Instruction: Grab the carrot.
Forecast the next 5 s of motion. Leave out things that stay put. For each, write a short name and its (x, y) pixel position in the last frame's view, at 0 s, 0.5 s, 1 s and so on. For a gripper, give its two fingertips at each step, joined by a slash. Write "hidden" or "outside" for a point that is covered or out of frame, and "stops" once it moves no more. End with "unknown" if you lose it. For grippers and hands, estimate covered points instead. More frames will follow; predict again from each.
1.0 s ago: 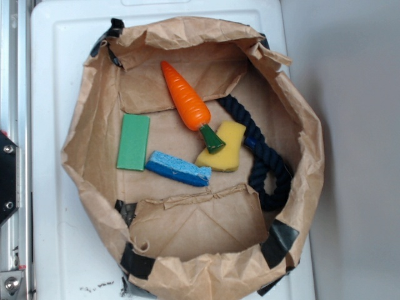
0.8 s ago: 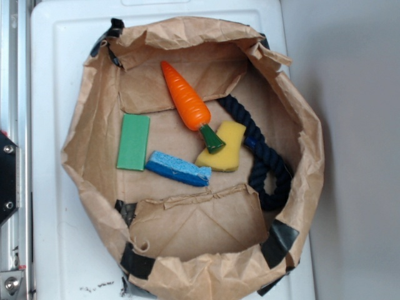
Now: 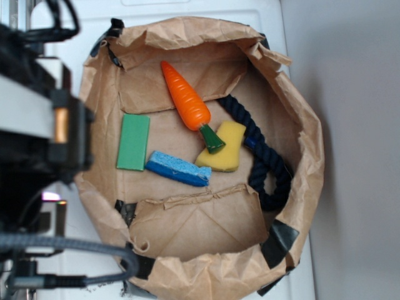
black robot gripper: (53, 161)/(53, 112) (131, 142)/(136, 92) (211, 137)/(222, 88) (215, 137)/(227, 88) (219, 134)/(239, 91) (197, 115)/(226, 79) (180, 113)/(216, 81) (176, 121)/(214, 91) (188, 122)/(214, 104) (190, 124)/(214, 106) (206, 130)/(223, 106)

